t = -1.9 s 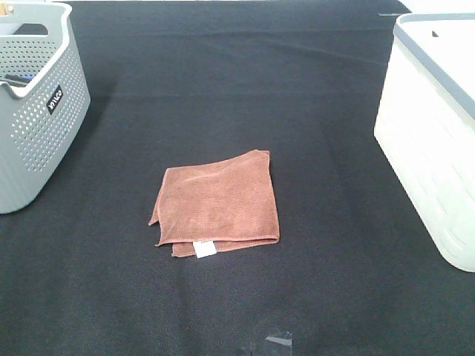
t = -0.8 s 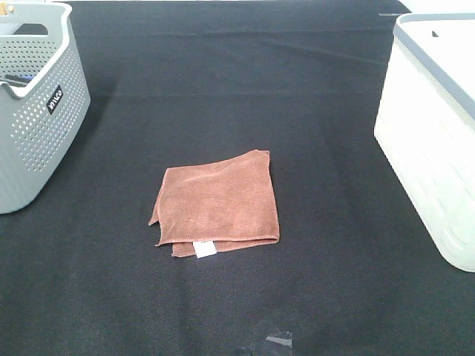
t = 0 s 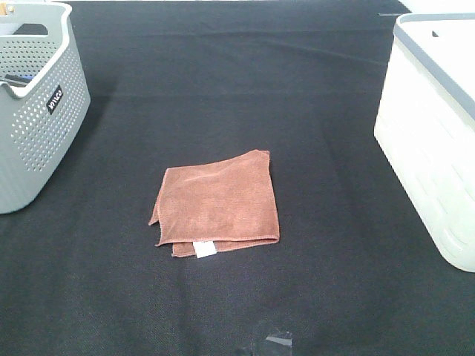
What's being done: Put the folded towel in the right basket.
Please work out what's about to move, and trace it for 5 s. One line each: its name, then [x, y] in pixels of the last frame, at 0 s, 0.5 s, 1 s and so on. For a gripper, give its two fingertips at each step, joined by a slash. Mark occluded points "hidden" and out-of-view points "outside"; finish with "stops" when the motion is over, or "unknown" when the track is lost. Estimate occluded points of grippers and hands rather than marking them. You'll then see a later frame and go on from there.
black robot gripper: outside outside outside outside outside outside [263, 97]/[335, 117] [237, 150]/[302, 166] [231, 180]/[291, 192] [224, 191]/[282, 204] [203, 188]/[260, 198]

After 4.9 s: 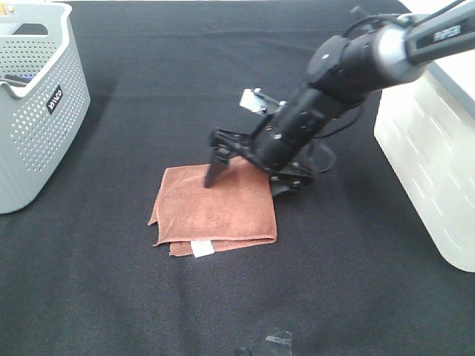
folded rust-orange towel: [215, 205] [185, 211] [185, 139] [361, 47] hidden hidden hidden hidden hidden hidden hidden
black robot gripper: [207, 186]/[267, 198] [181, 197]/[216, 195] [175, 116]/[210, 116] outside outside outside outside outside [467, 16]/[474, 13] outside outside

